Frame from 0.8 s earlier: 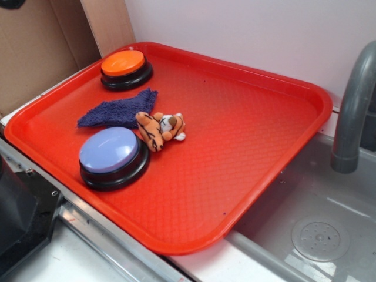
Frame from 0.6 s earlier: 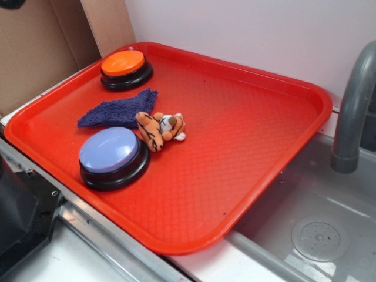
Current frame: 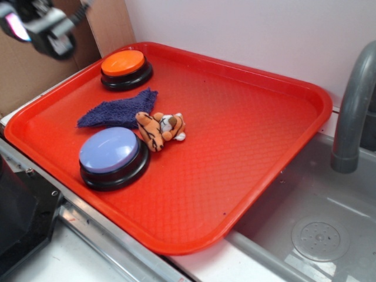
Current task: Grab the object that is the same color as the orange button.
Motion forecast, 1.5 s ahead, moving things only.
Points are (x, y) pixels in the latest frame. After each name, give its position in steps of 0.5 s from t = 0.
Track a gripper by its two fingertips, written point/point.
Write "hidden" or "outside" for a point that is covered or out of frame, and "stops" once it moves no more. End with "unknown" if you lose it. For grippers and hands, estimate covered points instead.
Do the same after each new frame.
robot's right gripper: (35, 43)/(65, 55) (113, 92)/(142, 110) (151, 122)/(178, 143) (162, 129)/(184, 143)

